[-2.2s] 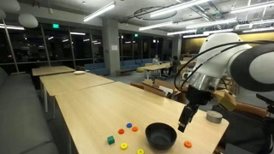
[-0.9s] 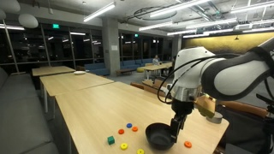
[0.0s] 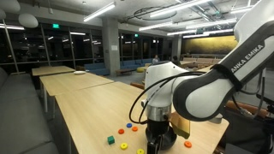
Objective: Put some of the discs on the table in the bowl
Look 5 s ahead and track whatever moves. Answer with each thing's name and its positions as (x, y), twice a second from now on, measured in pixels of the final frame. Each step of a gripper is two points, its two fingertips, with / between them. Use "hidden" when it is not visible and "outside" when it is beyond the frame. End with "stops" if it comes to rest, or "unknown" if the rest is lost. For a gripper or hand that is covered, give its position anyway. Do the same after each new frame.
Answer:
gripper: (160, 145)/outside outside outside outside outside (156, 152)/outside outside stops

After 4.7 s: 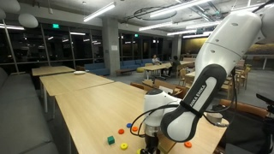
red disc: hidden hidden hidden (144, 140) (153, 119) (163, 127) (166, 137) hidden hidden hidden hidden
gripper: outside outside outside (145, 137)/(140, 141) (154, 117)/(149, 120) (165, 125)/(160, 128) (161, 130)/(150, 138) (154, 149)/outside outside (153, 152)/outside (150, 148)/outside

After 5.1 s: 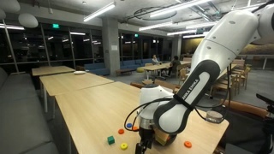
yellow disc: hidden (140, 152) (140, 152) (141, 150) (142, 145) (140, 126) (155, 116) (160, 127) hidden hidden hidden
gripper: (149, 148)/outside (145, 147)/outside (144, 145)/outside (140, 147)/(137, 152) (140, 142)/(137, 147) (139, 122)/(135, 126) (154, 112)/(151, 116) (160, 118)/(156, 123) (156, 120)/(147, 129) (145, 137)/(134, 148) outside

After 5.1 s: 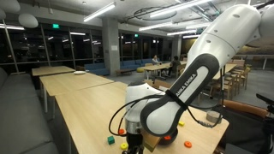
orange disc: hidden hidden hidden hidden hidden hidden hidden hidden (129, 139) (139, 132) (153, 123)
gripper: outside outside (131, 151)/outside (129, 151)/outside (130, 152)/outside (129, 152)/outside (129, 152)/outside outside (127, 144)/(123, 150) (141, 123)/(137, 127) (155, 118)/(151, 122)

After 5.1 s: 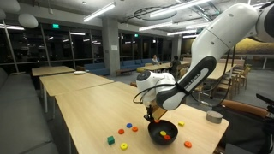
orange disc: (157, 120) (159, 131) (159, 136) stops
yellow disc: (124, 146) (124, 146) (124, 146) (124, 146) (124, 146) (124, 146) (124, 146) (124, 146) (124, 146) (125, 142) (137, 127)
gripper: (157, 117)/(153, 121) (160, 117)/(153, 125) (150, 123)/(139, 133) (142, 134)/(131, 144) (137, 138)/(126, 149) (133, 140)/(123, 150) (130, 141)/(120, 152) (129, 142)/(119, 152) (127, 144)/(121, 151) (126, 142)/(122, 147) (137, 124)/(133, 128)

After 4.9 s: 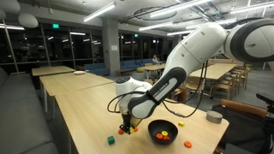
red disc: (167, 138) (167, 138) (166, 138) (165, 138) (164, 138) (164, 138) (164, 138) (164, 138) (164, 138) (162, 137) (161, 136)
yellow disc: (165, 133) (165, 133) (164, 133) (164, 133) (164, 133) (164, 133) (164, 133) (164, 133) (164, 133) (161, 133) (158, 132)
yellow disc: (131, 130) (152, 120) (158, 125) (164, 131) (168, 136) (168, 136) (168, 136) (168, 136) (168, 136) (166, 135) (164, 135)
gripper: (133, 129)/(129, 134) (154, 117)/(150, 122) (167, 121)/(162, 126) (176, 122)/(165, 130) (194, 127)/(179, 132) (195, 129)/(180, 132) (196, 132)/(181, 135) (199, 132)/(183, 134) (197, 138)/(181, 137) (197, 140)/(181, 138) (194, 141)/(178, 138)

